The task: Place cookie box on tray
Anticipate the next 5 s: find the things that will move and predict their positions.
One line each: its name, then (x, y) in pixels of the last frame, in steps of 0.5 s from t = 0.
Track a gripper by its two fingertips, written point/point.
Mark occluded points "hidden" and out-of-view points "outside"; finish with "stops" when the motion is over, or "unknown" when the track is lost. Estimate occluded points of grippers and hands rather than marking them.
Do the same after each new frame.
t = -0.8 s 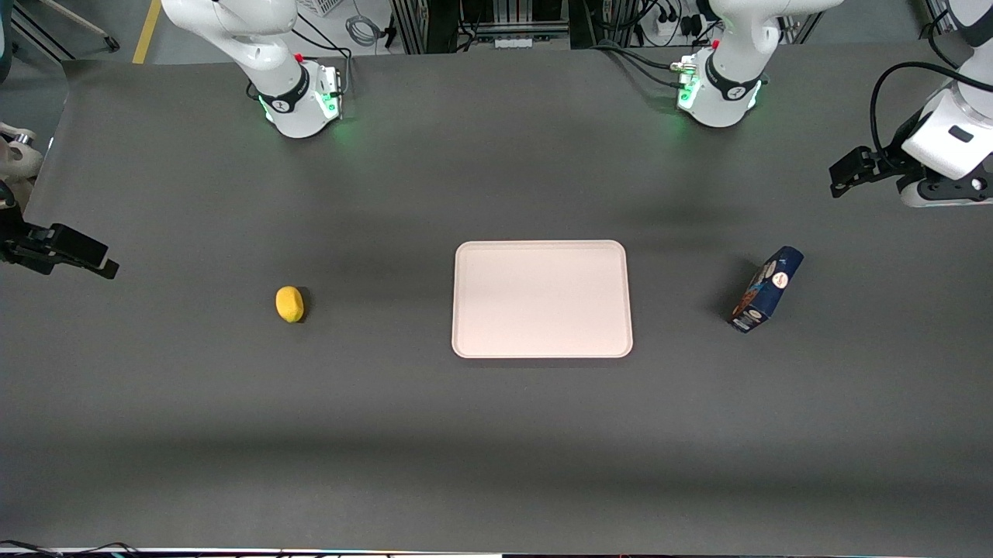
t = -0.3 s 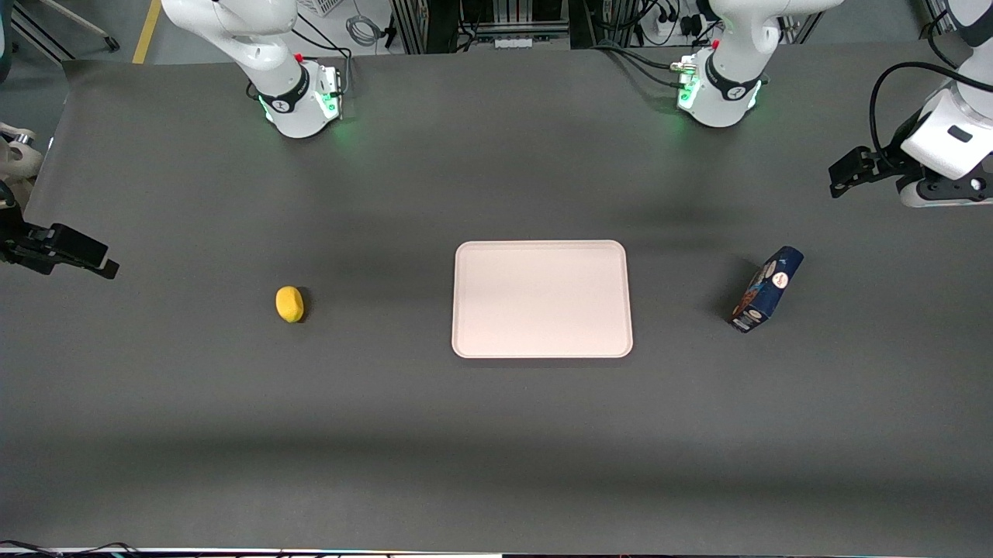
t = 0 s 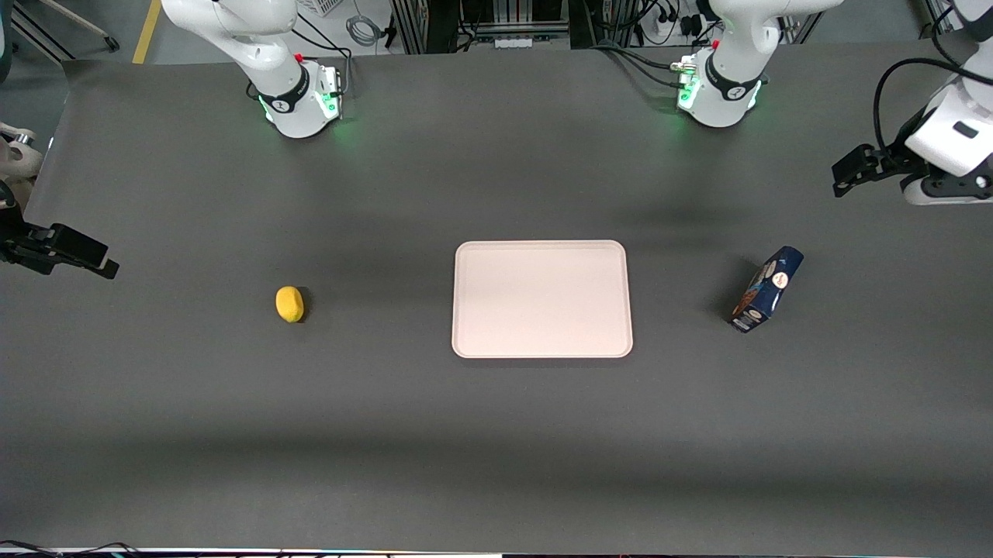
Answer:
blue cookie box: (766, 288) (766, 288) (766, 288) (766, 288) (766, 288) (775, 287) (807, 258) (794, 217) (662, 257) (627, 286) (619, 291)
right gripper: (838, 195)/(833, 172) (831, 204)/(830, 183) (813, 222)/(815, 204) (772, 260)/(779, 247) (761, 274)/(773, 262) (774, 276)/(784, 262) (814, 245)/(816, 227) (799, 201)/(796, 183) (654, 245)/(657, 230) (617, 273)/(630, 264) (612, 279)/(625, 271)

